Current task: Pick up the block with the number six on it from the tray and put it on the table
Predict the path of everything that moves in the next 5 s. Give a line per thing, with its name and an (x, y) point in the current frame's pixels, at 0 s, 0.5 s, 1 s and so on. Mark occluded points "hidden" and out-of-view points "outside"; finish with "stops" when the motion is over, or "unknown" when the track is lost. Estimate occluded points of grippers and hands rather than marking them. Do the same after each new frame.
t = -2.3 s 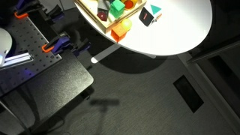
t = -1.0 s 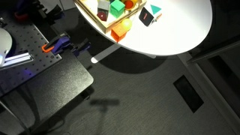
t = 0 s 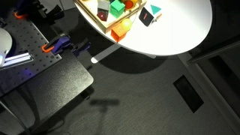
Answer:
orange number six block: (129, 3) (130, 3) (132, 4) (133, 3) (133, 1) (139, 0) hidden hidden hidden (134, 2) (134, 2)

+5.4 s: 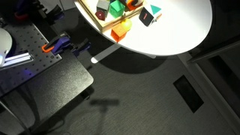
orange number six block: (134, 2) (134, 2) (134, 2) (134, 3) (137, 2) (139, 1) hidden hidden hidden (169, 7) (169, 7)

